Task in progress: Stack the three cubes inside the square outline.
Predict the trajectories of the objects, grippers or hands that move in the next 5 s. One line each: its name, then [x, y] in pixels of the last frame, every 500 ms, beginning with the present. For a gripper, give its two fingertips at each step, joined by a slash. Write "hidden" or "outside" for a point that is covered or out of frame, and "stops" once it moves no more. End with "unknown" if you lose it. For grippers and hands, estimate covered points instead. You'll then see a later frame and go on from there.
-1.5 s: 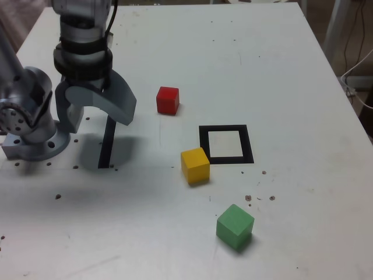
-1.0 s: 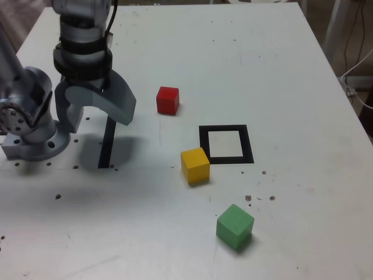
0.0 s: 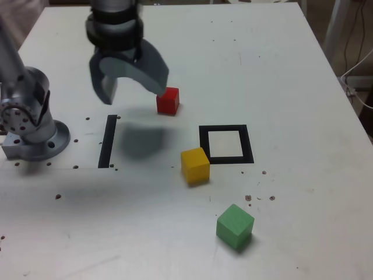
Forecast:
red cube: [168, 101] [168, 101] [168, 101] [167, 100] [164, 100] [170, 103] [188, 108] [213, 126] [219, 134] [223, 136] [225, 136]
gripper: [164, 104]/[113, 96] [183, 98]/[137, 87] [190, 102]/[149, 91] [172, 108]/[150, 101] [168, 108]/[154, 104] [171, 111]/[156, 107] [195, 112]/[179, 109] [220, 137]/[204, 133] [224, 143]/[208, 140] [242, 147]/[210, 141] [255, 149]/[208, 140]

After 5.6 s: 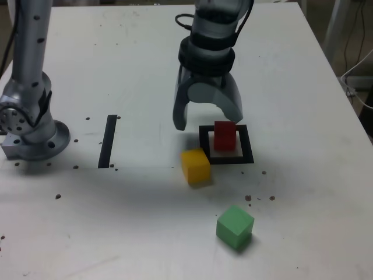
yellow cube: [195, 165] [195, 165] [195, 165] [194, 165] [193, 165] [190, 156] [183, 135] [186, 114] [212, 109] [224, 114] [227, 118]
gripper: [234, 131]/[184, 122] [219, 140]/[168, 133] [208, 167]/[156, 158] [215, 186]/[167, 175] [194, 184]/[169, 178] [190, 180]/[174, 177] [186, 176]/[169, 172] [191, 129]/[173, 126] [221, 125]/[204, 121] [230, 131]/[214, 127] [232, 133]/[216, 129]

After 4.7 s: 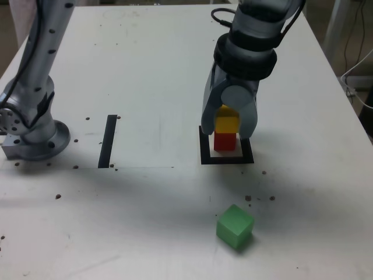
green cube: [235, 226] [235, 226] [235, 226] [235, 226] [235, 226] [235, 226] [235, 226] [235, 226] [234, 226] [230, 223] [226, 220]
gripper: [232, 133]/[216, 129] [231, 135]/[215, 131] [257, 143]/[213, 131] [259, 142]/[208, 128] [262, 128]/[204, 115] [257, 197]/[195, 165] [252, 231]/[196, 189] [261, 253]/[209, 208] [251, 255]/[210, 218] [226, 236]/[213, 224] [227, 235]/[213, 223]

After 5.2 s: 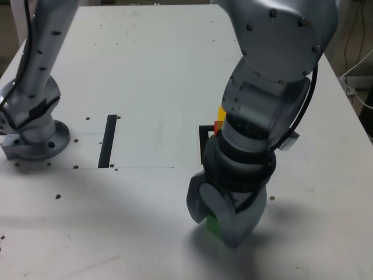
green cube: [224, 219] [223, 169] [221, 118] [224, 99] [227, 100] [228, 102] stops
gripper: [226, 233]/[213, 221] [223, 164]/[209, 154] [232, 111]/[216, 107] [230, 109]/[214, 106] [233, 110]/[217, 106] [235, 112]/[218, 108] [263, 117]/[216, 106] [268, 116]/[214, 103] [231, 82]/[175, 72] [172, 101]/[119, 90] [122, 127]/[70, 116]

